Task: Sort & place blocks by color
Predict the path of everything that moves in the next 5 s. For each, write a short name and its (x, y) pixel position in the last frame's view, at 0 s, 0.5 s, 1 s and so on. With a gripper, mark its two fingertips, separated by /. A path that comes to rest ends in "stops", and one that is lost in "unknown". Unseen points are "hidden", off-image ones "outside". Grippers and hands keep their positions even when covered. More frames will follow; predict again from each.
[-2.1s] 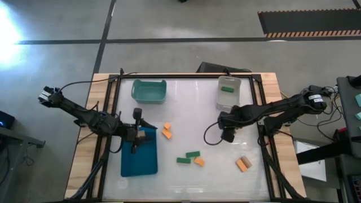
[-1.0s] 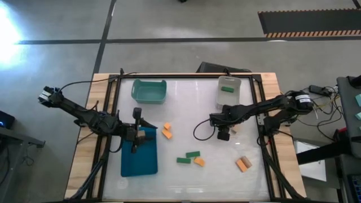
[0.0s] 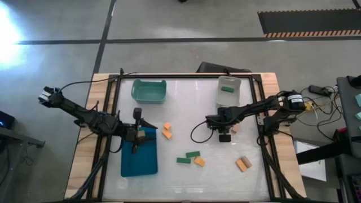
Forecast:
robot's left gripper: (158, 129)/(157, 137) (158, 124)/(158, 132) (157, 121)/(158, 129) (157, 119)/(158, 128) (157, 119)/(158, 128) (159, 116)/(160, 124) (167, 107)/(170, 114) (168, 121)/(171, 127) stops
robot's right gripper: (220, 129)/(219, 126) (210, 113)/(210, 110) (221, 93)/(221, 90) (226, 91)/(226, 89) (224, 94)/(224, 91) (222, 90)/(225, 84) (214, 98)/(216, 94) (209, 111)/(209, 107) stops

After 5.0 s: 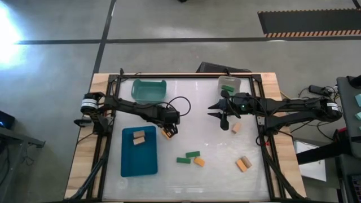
robot's left gripper: (165, 121)/(169, 126) (166, 122)/(171, 127) (167, 122)/(172, 128) (166, 123)/(171, 128) (167, 124)/(169, 127) (167, 116)/(167, 120) (158, 92)/(157, 96) (153, 86)/(153, 90) (152, 86)/(152, 91) (152, 83)/(152, 89) (163, 91)/(164, 97)

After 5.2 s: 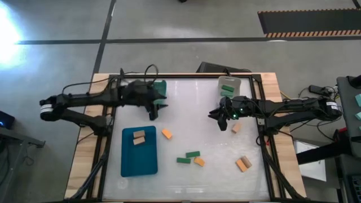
natural wood arch block: (236, 127) (236, 127) (236, 127) (236, 127) hidden hidden (185, 119) (179, 120) (179, 116) stops
robot's left gripper: (167, 98)/(168, 105) (167, 103)/(168, 109) (167, 103)/(168, 109) (166, 99)/(167, 106) (166, 99)/(167, 106) (166, 99)/(168, 106) (168, 107)/(169, 113) (176, 113)/(175, 120) (182, 115)/(181, 123) (185, 114)/(184, 122) (185, 115)/(185, 120)
robot's right gripper: (208, 115)/(209, 113) (209, 124)/(210, 123) (231, 128)/(234, 127) (232, 128)/(240, 128) (233, 131)/(240, 130) (233, 130)/(237, 130) (195, 121)/(196, 117) (181, 122)/(181, 117) (180, 118)/(181, 114) stops

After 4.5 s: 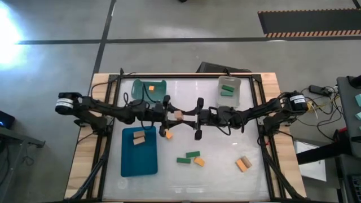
natural wood arch block: (178, 115) (178, 115) hidden hidden hidden hidden (147, 155) stops
robot's left gripper: (185, 114)/(184, 122) (185, 115)/(185, 120) (182, 119)/(182, 124) (155, 129)/(156, 133) (143, 146)/(143, 150) (144, 149)/(144, 154) (143, 148)/(143, 154) (144, 141)/(144, 147) (157, 119)/(157, 125) (154, 109)/(155, 115) (154, 109)/(155, 116)
robot's right gripper: (180, 118)/(181, 113) (180, 119)/(181, 112) (187, 121)/(188, 112) (197, 122)/(198, 114) (197, 123)/(197, 115) (197, 123)/(198, 115) (197, 123)/(198, 115) (197, 123)/(198, 116) (188, 124)/(190, 116) (172, 129)/(174, 121) (166, 135)/(168, 127)

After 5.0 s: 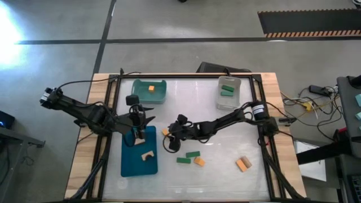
orange rectangular block: (167, 134) (167, 134) (166, 133) (178, 129) (184, 125) (182, 124) (181, 126) (181, 127) (175, 114) hidden (146, 91)
robot's left gripper: (154, 109)/(155, 116) (154, 109)/(155, 116) (155, 109)/(156, 116) (165, 119)/(165, 126) (170, 120)/(171, 127) (177, 117)/(178, 129) (182, 122)/(182, 134) (183, 123)/(183, 129) (177, 110)/(179, 114) (149, 82)/(151, 86) (143, 83)/(146, 87)
robot's right gripper: (166, 135)/(168, 127) (168, 138)/(171, 131) (170, 136)/(171, 132) (179, 133)/(180, 130) (186, 129)/(187, 125) (185, 128)/(185, 123) (184, 130)/(184, 125) (184, 130)/(184, 125) (186, 124)/(189, 114) (190, 122)/(193, 113) (190, 122)/(193, 114)

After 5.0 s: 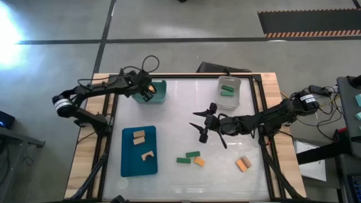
robot's left gripper: (143, 83)/(146, 87) (143, 82)/(147, 87) (150, 85)/(154, 91) (159, 98)/(162, 105) (161, 102)/(164, 110) stops
robot's right gripper: (190, 122)/(193, 114) (190, 123)/(193, 115) (191, 129)/(194, 121) (193, 136)/(195, 128) (190, 153)/(190, 145) (191, 152)/(192, 144) (193, 151)/(194, 143) (192, 152)/(193, 144) (192, 159)/(192, 151) (191, 154)/(191, 152) (200, 133)/(200, 130)

